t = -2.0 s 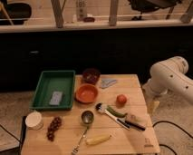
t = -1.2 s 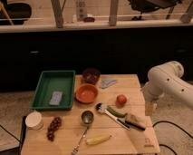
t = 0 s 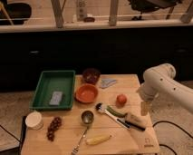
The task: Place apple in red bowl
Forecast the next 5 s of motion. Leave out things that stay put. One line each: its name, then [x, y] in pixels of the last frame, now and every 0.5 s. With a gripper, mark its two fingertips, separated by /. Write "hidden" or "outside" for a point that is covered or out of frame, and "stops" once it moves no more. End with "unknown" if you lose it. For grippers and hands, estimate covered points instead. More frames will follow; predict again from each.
robot's right gripper: [144, 114]/[138, 94] [142, 114]/[136, 94] [140, 113]/[134, 94] [137, 113]/[132, 95] [135, 113]/[131, 95] [134, 112]/[129, 95] [133, 112]/[128, 95] [133, 112]/[127, 95] [133, 113]/[127, 96] stops

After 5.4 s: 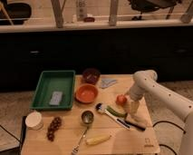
robot's right gripper: [133, 113]/[126, 97] [133, 113]/[126, 97] [134, 113]/[125, 98] [134, 114]/[125, 98] [134, 114]/[125, 98] [135, 114]/[125, 99] [135, 114]/[125, 99] [135, 114]/[125, 98] [134, 112]/[125, 96] [131, 111]/[121, 95] [130, 110]/[119, 95]

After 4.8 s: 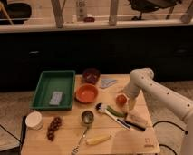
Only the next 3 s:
red apple: [122, 100] [120, 98] [118, 97] [116, 95] [114, 94] [112, 93] [111, 92]
robot's right gripper: [130, 110]/[119, 95] [126, 107]/[120, 99] [124, 104]/[123, 103] [124, 100]/[123, 99] [118, 95]/[118, 94] [113, 93]/[112, 92] [107, 91]/[106, 91]

